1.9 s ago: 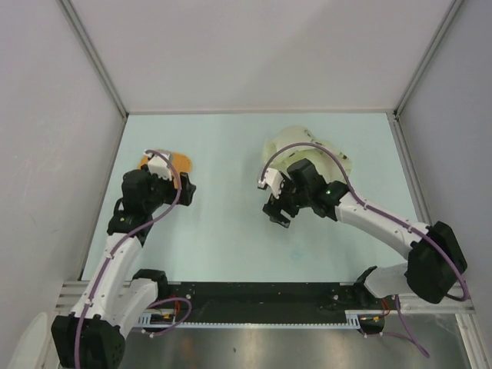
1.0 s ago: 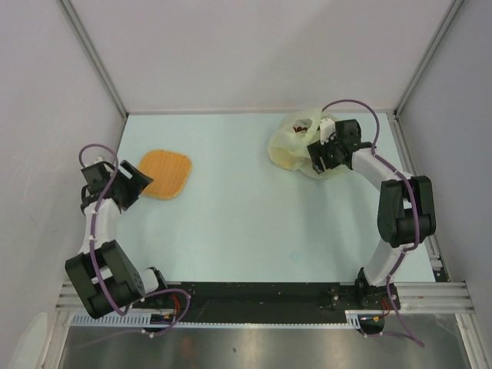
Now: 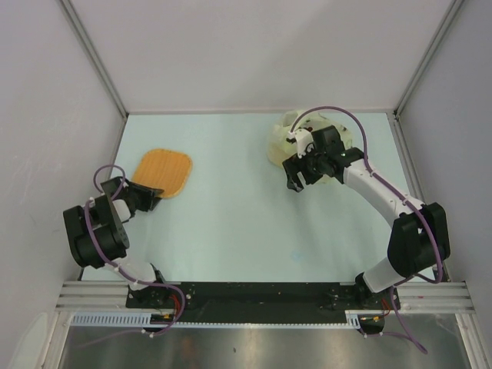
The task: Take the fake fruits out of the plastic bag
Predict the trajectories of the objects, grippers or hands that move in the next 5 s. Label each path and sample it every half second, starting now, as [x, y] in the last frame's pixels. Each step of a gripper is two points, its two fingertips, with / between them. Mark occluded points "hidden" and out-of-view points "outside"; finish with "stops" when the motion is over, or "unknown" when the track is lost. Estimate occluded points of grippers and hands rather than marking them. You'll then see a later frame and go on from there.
orange woven tray: [162, 173] [177, 169] [236, 194] [264, 242] [269, 254] [270, 243] [271, 233] stops
pale green plastic bag: [309, 144] [309, 144] [308, 146] [307, 147] [307, 147] [307, 147] [308, 147] [309, 149] [310, 148] [303, 147] [298, 148]
dark red grapes: [306, 130] [299, 129] [292, 130] [291, 130] [291, 131] [291, 131] [291, 131] [292, 130] [299, 130] [294, 132] hidden
robot's left gripper: [161, 197]/[162, 191] [169, 191]/[169, 190] [219, 202]/[219, 202] [238, 245]/[238, 245] [242, 244]/[242, 244] [245, 232]/[245, 232] [229, 211]/[243, 211] [268, 108]/[281, 130] [296, 126]/[303, 136] [266, 115]/[266, 115] [268, 123]/[268, 123]
robot's right gripper: [289, 186]/[305, 174] [290, 189]/[306, 177] [298, 183]/[315, 173] [298, 187]/[315, 178] [296, 188]/[313, 180] [296, 188]/[313, 180] [301, 190]/[320, 181] [324, 162]/[343, 164] [320, 145]/[338, 148] [292, 149]/[311, 138] [278, 161]/[289, 149]

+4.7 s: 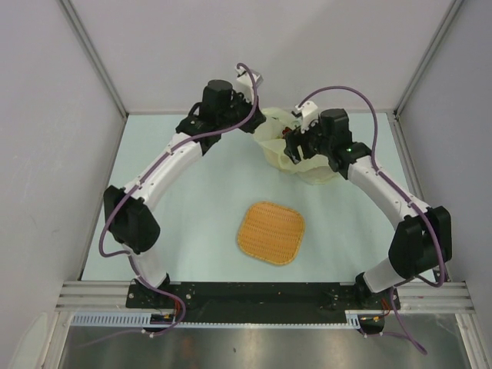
pale green plastic bag: [299, 148] [297, 148] [301, 146] [293, 144] [278, 145] [263, 149] [248, 154] [238, 155] [234, 155] [234, 155] [233, 159]
yellow banana: hidden hidden hidden hidden hidden hidden hidden [218, 174] [210, 171] [206, 172] [207, 175]
robot's left gripper: [266, 119]/[266, 119] [267, 122]/[267, 122] [265, 121]/[265, 121] [257, 112]/[257, 112] [219, 82]/[219, 82] [203, 56]/[203, 56] [213, 166]/[213, 166] [211, 170]/[211, 170] [203, 169]/[203, 169] stops
robot's right gripper: [285, 151]/[301, 139] [279, 162]/[289, 151] [280, 172]/[287, 159] [293, 138]/[293, 138] [297, 66]/[297, 66] [310, 56]/[310, 56] [300, 147]/[311, 141] [256, 159]/[266, 148] [223, 175]/[225, 173] [214, 168]/[216, 166] [210, 172]/[212, 170]

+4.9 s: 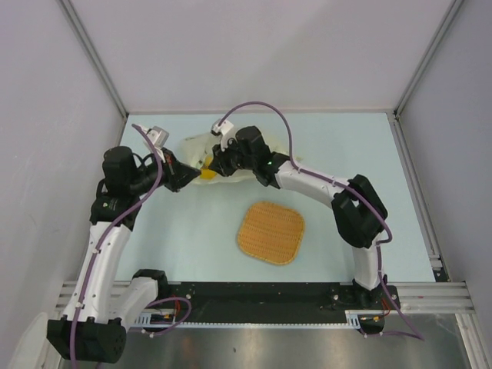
pale green plastic bag: [234, 157] [229, 168] [229, 168] [232, 166] [231, 165] [229, 163] [231, 163] [233, 165] [234, 167] [237, 165] [240, 164]
yellow lemon: [211, 163] [207, 171] [208, 171] stops
dark red grapes: hidden hidden [210, 158] [215, 156] [214, 155] [216, 155] [217, 154] [218, 154] [219, 155] [226, 153] [230, 151]
yellow banana: [208, 174] [206, 181] [205, 184] [205, 184] [207, 183] [207, 182] [205, 181] stops
robot's left gripper: [200, 170]/[200, 170] [198, 163]/[198, 163] [196, 172]/[196, 172] [195, 174]/[195, 174] [195, 169]/[195, 169] [196, 169]/[196, 169] [197, 168]/[197, 168] [197, 170]/[197, 170] [200, 175]/[200, 175] [210, 165]/[210, 165] [214, 163]/[214, 163]
robot's right gripper: [210, 167]/[212, 165] [219, 202]/[221, 200] [221, 179]/[224, 175] [235, 155]/[248, 143] [220, 169]/[240, 155] [224, 160]/[246, 153] [235, 156]/[236, 155] [236, 181]/[236, 181] [240, 161]/[246, 159] [254, 138]/[262, 137] [239, 149]/[244, 148]

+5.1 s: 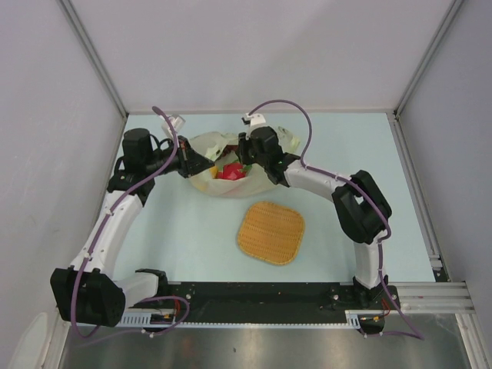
robot's left gripper: [214, 163]/[214, 163] [213, 164]/[213, 164] [216, 172]/[216, 172] [214, 172]/[214, 172] [206, 167]/[206, 167] [210, 163]/[210, 163] [208, 180]/[208, 180] [207, 182]/[207, 182] [210, 184]/[210, 184] [212, 177]/[212, 177] [213, 171]/[213, 171]
robot's right gripper: [238, 151]/[241, 150] [238, 157]/[248, 158] [241, 155]/[250, 158] [245, 161]/[248, 162] [246, 157]/[246, 157] [224, 152]/[224, 152] [239, 165]/[239, 165] [231, 192]/[231, 192] [250, 159]/[250, 159] [264, 147]/[264, 147] [270, 116]/[270, 116]

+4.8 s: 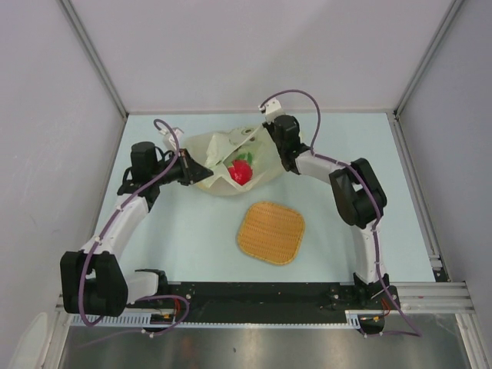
red dragon fruit: [240, 171] [240, 171] [241, 171] [240, 170] [241, 169] [242, 166] [251, 170] [266, 194] [268, 214] [263, 217] [263, 221]
robot's left gripper: [213, 172]/[213, 172] [213, 169]/[213, 169] [218, 170]/[218, 170] [221, 174]/[221, 174] [221, 170]/[221, 170] [222, 165]/[222, 165] [221, 159]/[221, 159] [221, 149]/[221, 149] [220, 153]/[220, 153] [219, 157]/[219, 157] [219, 158]/[219, 158]
robot's right gripper: [278, 122]/[278, 122] [245, 141]/[249, 139] [241, 157]/[250, 157] [244, 157]/[249, 158] [244, 152]/[244, 152] [243, 141]/[243, 141] [250, 132]/[250, 132] [263, 161]/[263, 161] [267, 192]/[267, 192] [249, 197]/[249, 197] [235, 210]/[242, 192]

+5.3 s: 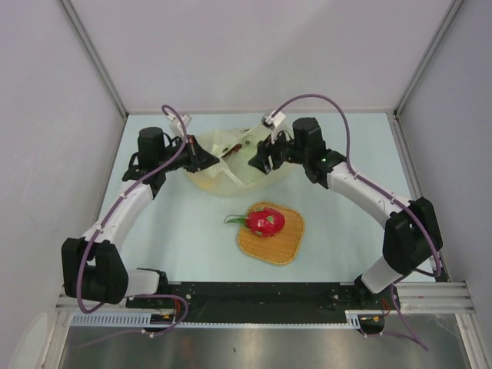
pale green plastic bag: [239, 159] [242, 156] [316, 155] [326, 170] [322, 172] [319, 172] [319, 171] [321, 169] [320, 167] stops
yellow lemon: hidden hidden hidden [310, 175] [306, 180] [310, 178] [309, 168] [300, 183] [291, 216] [290, 231] [290, 234]
dark red grapes: [231, 150] [232, 148] [300, 154] [304, 165] hidden [300, 168] [300, 167] [304, 164] [309, 161] stops
yellow banana: [204, 182] [206, 180] [288, 178] [299, 178] [297, 185] [298, 183] [299, 182] hidden hidden [290, 178] [290, 178]
robot's left gripper: [219, 160]/[219, 160] [228, 129]/[228, 129] [270, 142]/[270, 142] [267, 163]/[267, 163] [259, 177]/[259, 177] [259, 177]/[259, 177] [259, 177]/[259, 177] [260, 174]/[260, 174] [259, 168]/[259, 168] [256, 170]/[256, 170] [255, 172]/[255, 172]
robot's right gripper: [248, 164]/[257, 153] [292, 147]/[299, 144] [361, 131]/[369, 131] [311, 177]/[318, 174] [306, 186]/[315, 183] [306, 177]/[329, 170] [309, 172]/[324, 165] [303, 189]/[313, 174] [294, 234]/[297, 217] [295, 238]/[294, 220] [295, 226]/[298, 197]

